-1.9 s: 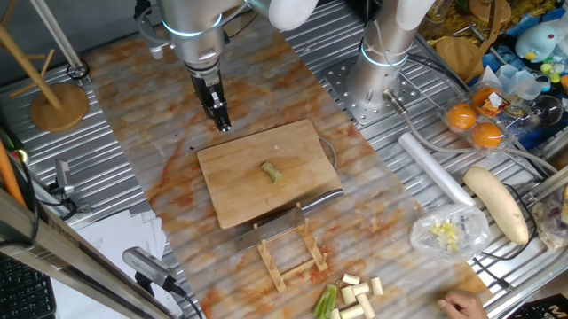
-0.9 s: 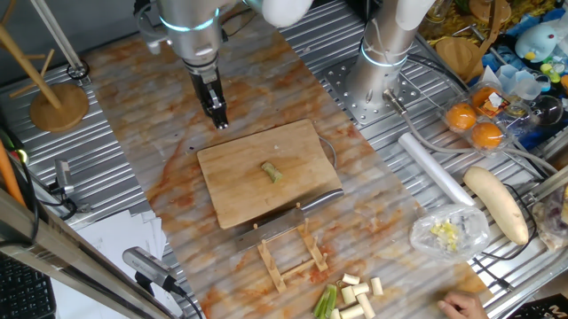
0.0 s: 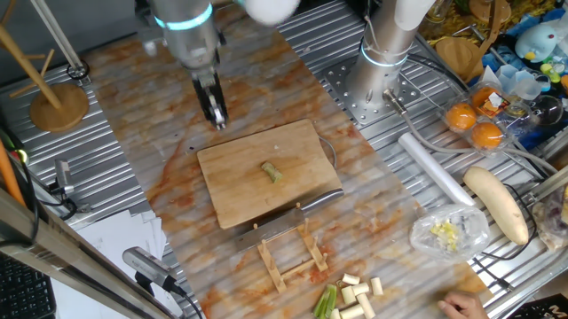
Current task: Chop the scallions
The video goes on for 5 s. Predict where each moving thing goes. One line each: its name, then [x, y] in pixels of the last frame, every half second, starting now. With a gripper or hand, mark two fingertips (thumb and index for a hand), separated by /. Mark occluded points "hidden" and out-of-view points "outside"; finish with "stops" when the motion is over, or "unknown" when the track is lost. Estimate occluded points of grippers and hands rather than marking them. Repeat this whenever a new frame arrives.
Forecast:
gripper: [223, 137]/[223, 136] [219, 154]/[219, 154] [219, 154]/[219, 154] [219, 153]/[219, 153] [219, 153]/[219, 153] [229, 168]/[229, 168] [258, 204]/[255, 197] [270, 215]/[267, 209] [268, 212]/[268, 212] [268, 213]/[268, 213] [279, 216]/[274, 209]

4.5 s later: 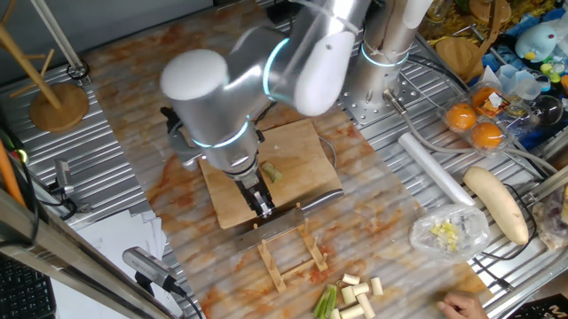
steel kitchen knife: [284, 221] [284, 221] [284, 221] [284, 221] [284, 221] [284, 221] [284, 221] [283, 219] [279, 212] [269, 211] [265, 210]
gripper: [268, 213]/[268, 213] [276, 215]/[273, 210] [291, 228]/[283, 216] [294, 230]/[285, 218] [292, 230]/[283, 219] [293, 231]/[285, 219] [293, 231]/[285, 221] [290, 227]/[289, 226] [288, 224]/[288, 224] [274, 215]/[273, 215] [270, 214]/[269, 214]

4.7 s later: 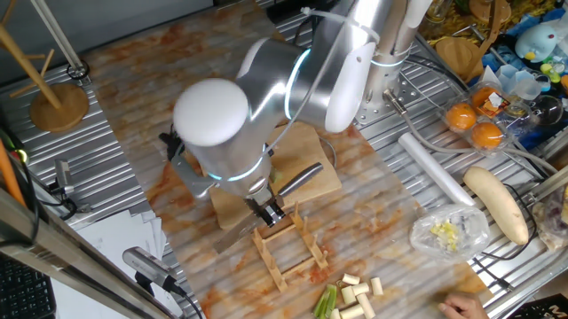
steel kitchen knife: [264, 211] [265, 210] [265, 209] [264, 186] [264, 166] [267, 158] [268, 157] [268, 156] [271, 156] [271, 160] [272, 165]
wooden knife rack: [290, 250] [290, 250] [290, 250] [276, 269] [263, 289] [253, 306] stops
human hand on the left: outside outside [347, 258]/[317, 253] [325, 273]/[295, 270] [309, 290]/[279, 287] [317, 312]/[281, 304] outside outside outside outside outside
gripper: [270, 214]/[270, 214] [269, 214]/[269, 214] [269, 215]/[269, 214] [265, 204]/[265, 203] [269, 164]/[269, 164] [272, 162]/[272, 161] [272, 162]/[272, 161] [273, 161]/[272, 161] [274, 160]/[274, 159] [277, 168]/[276, 168] [277, 171]/[277, 171]

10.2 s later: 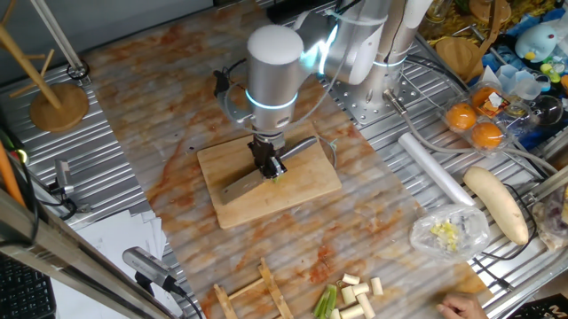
steel kitchen knife: [264, 172] [269, 162] [270, 157] [269, 157] [269, 157] [271, 158] [271, 161] [266, 167] [260, 172] stops
gripper: [267, 179]/[267, 179] [271, 172]/[271, 171] [273, 155]/[273, 155] [270, 160]/[270, 160] [271, 162]/[271, 162] [272, 163]/[272, 163] [274, 166]/[274, 166] [262, 174]/[262, 174] stops

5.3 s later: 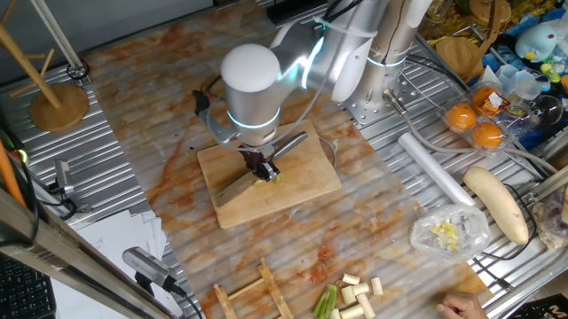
steel kitchen knife: [258, 172] [260, 170] [260, 167] [257, 171] [257, 170] [257, 168] [258, 165] [257, 165] [252, 172] [253, 168] [257, 158]
gripper: [261, 177]/[261, 177] [264, 171]/[264, 171] [262, 174]/[262, 174] [256, 179]/[256, 179] [260, 175]/[259, 175] [262, 165]/[262, 165] [262, 165]/[261, 165] [256, 175]/[256, 175] [252, 180]/[252, 179] [258, 170]/[257, 169] [263, 158]/[263, 158]

